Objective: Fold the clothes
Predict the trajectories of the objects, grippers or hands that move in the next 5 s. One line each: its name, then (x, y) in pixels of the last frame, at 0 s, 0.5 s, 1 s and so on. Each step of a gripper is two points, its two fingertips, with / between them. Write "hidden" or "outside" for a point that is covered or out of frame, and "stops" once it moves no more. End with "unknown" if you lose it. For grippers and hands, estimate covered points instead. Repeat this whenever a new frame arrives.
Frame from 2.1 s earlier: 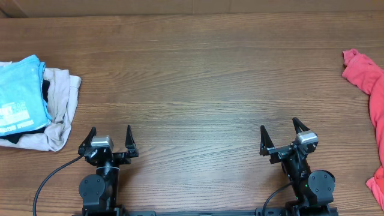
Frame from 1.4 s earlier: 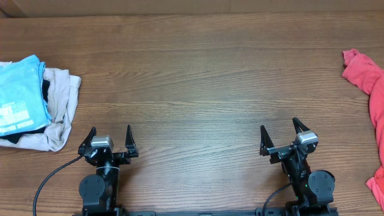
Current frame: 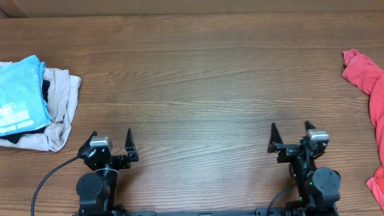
red t-shirt: (377, 108) (377, 108) (377, 108) (377, 108) (377, 108) (377, 108) (373, 113) (339, 108) (289, 97) (283, 99) (277, 100)
robot's left gripper: (96, 133)/(128, 130) (91, 127)/(124, 122) (94, 121)/(127, 115) (95, 120)/(128, 115) (95, 120)/(128, 115) (95, 120)/(128, 115) (94, 117)/(127, 112) (94, 115)/(127, 110) (93, 113)/(126, 108) (95, 108)/(128, 103) (133, 110)/(160, 109)
robot's right gripper: (274, 124)/(307, 122) (281, 110)/(315, 114) (309, 104)/(337, 123) (376, 148)/(381, 178) (374, 164)/(379, 192) (380, 172)/(382, 191) (376, 175)/(376, 175) (301, 105)/(301, 105) (208, 68)/(223, 69) (286, 52)/(310, 63) (324, 76)/(348, 92)

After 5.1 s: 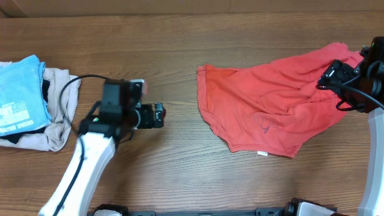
red t-shirt: (276, 100) (276, 100) (276, 100) (276, 100) (276, 100) (276, 100) (261, 92) (241, 80) (241, 80) (241, 80) (231, 87)
robot's left gripper: (137, 112)/(164, 111) (154, 126)/(179, 124) (165, 120)/(189, 119) (174, 110)/(197, 109) (190, 101)/(209, 97) (205, 103)/(206, 102) (171, 75)/(171, 75) (133, 77)/(154, 62) (204, 121)/(226, 113) (220, 116)/(220, 116) (135, 93)/(139, 91)
robot's right gripper: (322, 77)/(347, 93) (318, 81)/(342, 96) (316, 80)/(341, 96) stops

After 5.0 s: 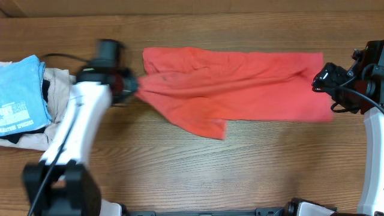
red t-shirt: (230, 87) (227, 88) (227, 88) (227, 88) (225, 91) (213, 97) (197, 102) (197, 102) (200, 101) (191, 92) (178, 80)
robot's left gripper: (125, 92)/(132, 87) (138, 109)/(162, 96) (173, 131)/(196, 120) (165, 126)/(177, 119) (165, 122)/(165, 122) (135, 118)/(135, 118) (117, 119)/(117, 119) stops
robot's right gripper: (315, 79)/(339, 94) (315, 79)/(339, 94) (315, 79)/(339, 94) (315, 79)/(339, 94) (315, 79)/(339, 94) (311, 83)/(335, 99) (298, 102)/(318, 118) (283, 98)/(300, 111) (283, 101)/(284, 101) (309, 29)/(331, 44) (273, 76)/(296, 83)

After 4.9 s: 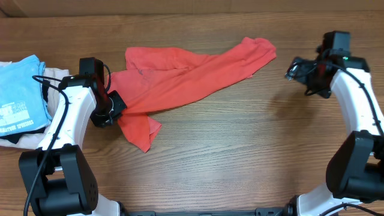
robot's left gripper: (118, 118)/(118, 117) (118, 118)/(118, 118) (117, 118)/(118, 117) (117, 118)/(118, 117) (117, 117)/(118, 117) (117, 116)/(117, 116) (113, 109)/(113, 109) (105, 84)/(105, 84) (105, 84)/(105, 84) (105, 84)/(105, 84) (103, 88)/(104, 88)
robot's right gripper: (286, 75)/(311, 87) (253, 85)/(271, 83) (242, 85)/(258, 81) (243, 81)/(254, 78) (247, 79)/(247, 79) (263, 83)/(263, 83) (262, 89)/(266, 89) (242, 86)/(250, 85) (234, 90)/(242, 87) (237, 89)/(238, 89) (262, 86)/(262, 86)

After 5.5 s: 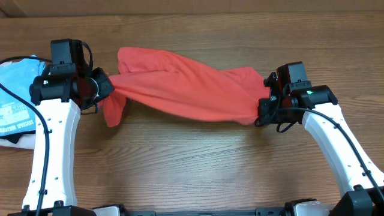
red t-shirt: (182, 88) (187, 96) (187, 98) (187, 98) (182, 95) (179, 92) (180, 93) (181, 94) (196, 87) (221, 98) (202, 100)
robot's left gripper: (102, 90)/(103, 90) (102, 90)/(102, 89) (101, 91)/(103, 90) (102, 93)/(103, 92) (102, 93)/(103, 92) (102, 93)/(103, 92) (102, 93)/(103, 92) (102, 93)/(102, 92) (74, 72)/(74, 72) (53, 92)/(53, 92) (47, 90)/(47, 90)
robot's right gripper: (260, 117)/(261, 117) (254, 122)/(258, 123) (254, 138)/(258, 138) (246, 137)/(253, 139) (251, 100)/(252, 100) (245, 132)/(254, 134) (238, 129)/(244, 129) (245, 132)/(245, 132) (331, 65)/(331, 65) (366, 74)/(366, 75) (367, 68)/(367, 68)

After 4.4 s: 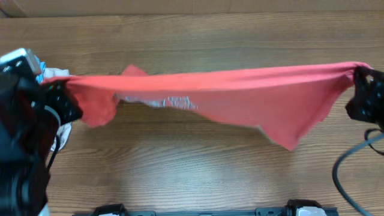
red t-shirt: (224, 98) (206, 100) (194, 78) (188, 31) (195, 63) (197, 75) (197, 76) (197, 76) (195, 74) stops
robot's left gripper: (59, 85)/(59, 85) (44, 98)/(44, 98) (89, 10)/(89, 10) (74, 25)/(74, 25) (123, 108)/(124, 108) (134, 119)/(144, 117) (96, 106)/(115, 97) (106, 113)/(111, 110) (92, 96)/(93, 95) (94, 126)/(107, 118) (127, 127)/(127, 127)
robot's right gripper: (359, 71)/(359, 71) (371, 73)/(371, 73) (316, 11)/(316, 11) (346, 26)/(346, 26) (305, 98)/(305, 98) (312, 105)/(312, 105) stops

